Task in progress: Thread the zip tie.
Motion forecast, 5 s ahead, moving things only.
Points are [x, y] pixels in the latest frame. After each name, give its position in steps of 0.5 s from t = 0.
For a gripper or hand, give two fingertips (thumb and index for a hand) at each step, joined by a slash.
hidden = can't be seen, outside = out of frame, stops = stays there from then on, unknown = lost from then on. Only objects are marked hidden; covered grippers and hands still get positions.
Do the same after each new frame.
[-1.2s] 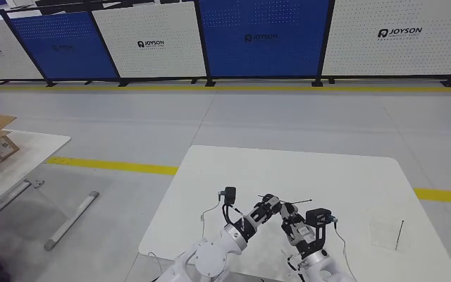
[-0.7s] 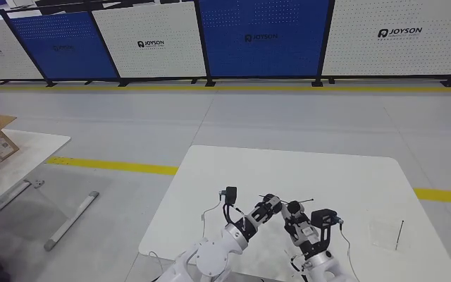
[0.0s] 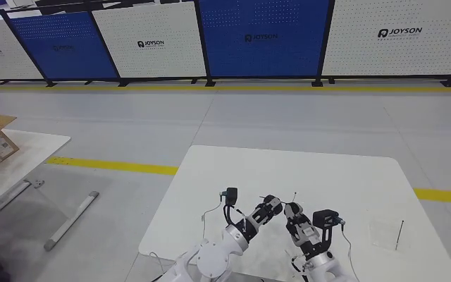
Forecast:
black zip tie: [282, 201] [282, 201] [280, 200] [277, 199] [275, 198] [274, 199] [274, 201] [273, 201] [268, 196] [261, 192] [254, 192]
robot's left gripper: [280, 196]/[280, 196] [280, 196]/[280, 195] [278, 194]/[278, 194] [277, 193]/[277, 193] [277, 193]/[277, 193] [276, 194]/[276, 194] [277, 195]/[277, 195] [277, 197]/[277, 197] [276, 196]/[276, 196] [259, 182]/[259, 182] [254, 187]/[254, 186]
robot's right gripper: [286, 203]/[286, 203] [283, 203]/[284, 203] [283, 203]/[283, 203] [282, 203]/[283, 203] [282, 203]/[283, 203] [282, 203]/[282, 203] [281, 203]/[281, 203] [281, 203]/[281, 203] [280, 204]/[281, 204] [297, 207]/[323, 207] [331, 210]/[351, 215]

